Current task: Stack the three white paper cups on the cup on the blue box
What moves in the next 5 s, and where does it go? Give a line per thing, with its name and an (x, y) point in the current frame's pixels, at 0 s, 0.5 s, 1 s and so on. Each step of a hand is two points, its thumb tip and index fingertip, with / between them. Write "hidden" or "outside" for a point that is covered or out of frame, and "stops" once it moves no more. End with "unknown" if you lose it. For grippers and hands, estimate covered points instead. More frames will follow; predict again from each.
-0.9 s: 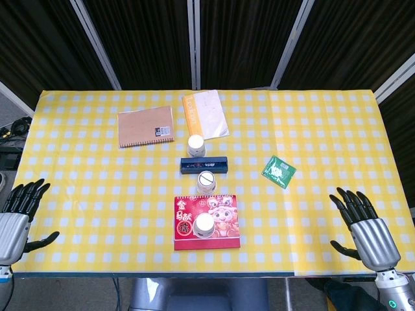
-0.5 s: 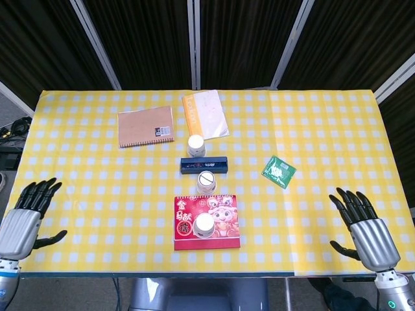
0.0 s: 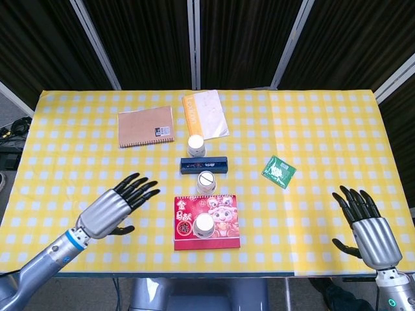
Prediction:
white paper cup: (204, 225) (204, 225) (204, 225) (205, 215) (203, 191) (202, 178) (205, 179) stops
left robot hand: (134, 228)/(160, 191) (178, 236)/(216, 211) (193, 236)/(225, 214) (194, 224)/(219, 202) (195, 201)/(213, 176) (196, 187)/(210, 161) (197, 188)/(216, 157) (195, 181)/(217, 143) (190, 168)/(211, 131) (192, 162)/(208, 132) (192, 160)/(205, 137)
right robot hand: (333, 240)/(333, 194) (340, 235)/(343, 189) (344, 233)/(348, 186) (345, 233)/(349, 186) (346, 232)/(351, 185) (347, 231)/(353, 184) (348, 230)/(354, 184) (347, 230)/(354, 183) (349, 229)/(355, 182) (353, 227)/(361, 180) (356, 225)/(364, 179)

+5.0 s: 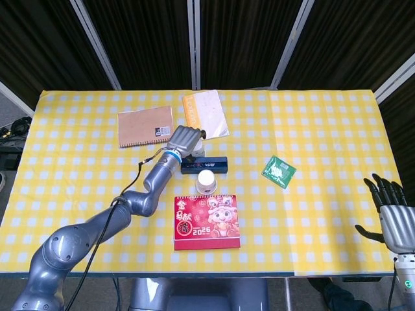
white paper cup: (196, 146) (196, 144) (194, 144) (185, 161) (189, 174) (199, 175) (201, 175) (204, 176) stops
left robot hand: (192, 160)/(205, 137) (193, 155)/(202, 135) (192, 154)/(199, 134) (181, 171)/(191, 151) (185, 185)/(198, 163) (195, 186)/(208, 164) (197, 186)/(211, 163) (199, 186)/(216, 158) (202, 177)/(224, 143) (176, 163)/(196, 144) (90, 169)/(105, 143)
right robot hand: (356, 225)/(364, 179) (355, 226)/(363, 179) (352, 228)/(360, 181) (349, 230)/(356, 184) (350, 231)/(357, 184) (352, 230)/(359, 183) (352, 229)/(360, 182) (351, 230)/(357, 183) (351, 229)/(358, 183) (350, 231)/(357, 183) (344, 235)/(350, 187)

